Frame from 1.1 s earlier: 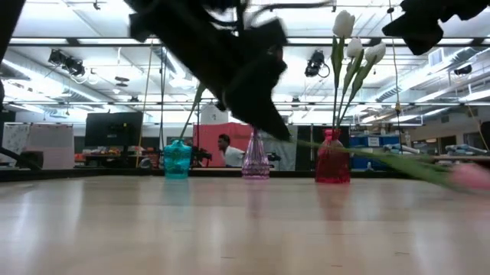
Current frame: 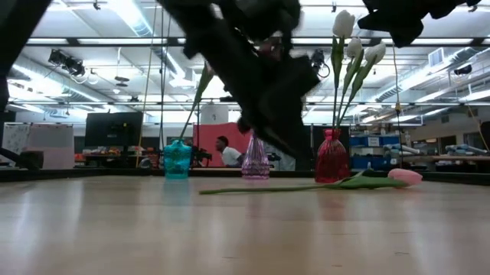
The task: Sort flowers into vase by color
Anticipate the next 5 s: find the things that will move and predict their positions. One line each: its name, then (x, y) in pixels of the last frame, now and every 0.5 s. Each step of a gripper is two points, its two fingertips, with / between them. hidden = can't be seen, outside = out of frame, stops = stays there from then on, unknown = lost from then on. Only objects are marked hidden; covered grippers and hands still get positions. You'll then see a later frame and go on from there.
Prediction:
pink tulip with green stem: (331, 184) (331, 184) (333, 184) (319, 167) (257, 117) (209, 66) (196, 47) (190, 59) (192, 69) (195, 80) (196, 100)
robot's left gripper: (302, 156)/(311, 156) (315, 176)/(326, 178) (321, 195)/(323, 196) (305, 179)/(305, 179) (249, 113)/(249, 113) (215, 64)/(215, 64) (193, 48)/(193, 48) (188, 62)/(188, 62) (196, 73)/(196, 73) (195, 73)/(195, 73) (199, 99)/(199, 99)
robot's right gripper: (371, 8)/(360, 25) (372, 9)/(361, 25) (372, 8)/(361, 24) outside/(372, 13) outside/(378, 12) (386, 2)/(374, 17) (386, 7)/(374, 22) (378, 7)/(369, 22) (376, 5)/(367, 21) (374, 2)/(366, 18) (375, 1)/(366, 17)

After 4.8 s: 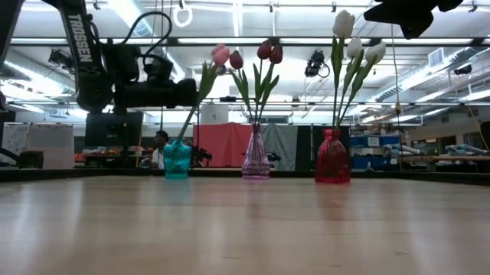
robot's left gripper: (200, 93)/(200, 93) (187, 108)/(189, 108) (179, 115)/(188, 114) (174, 117)/(180, 115) (158, 75)/(160, 69) (145, 64)/(146, 61) (124, 53)/(122, 49) (93, 29)/(88, 25) (76, 3)/(74, 1) stops
robot's right gripper: (375, 1)/(366, 17) outside/(366, 16) (370, 3)/(362, 19) (386, 12)/(378, 25) (384, 51)/(377, 62) (376, 67)/(371, 75) (380, 58)/(376, 66) (376, 65)/(374, 74) stops

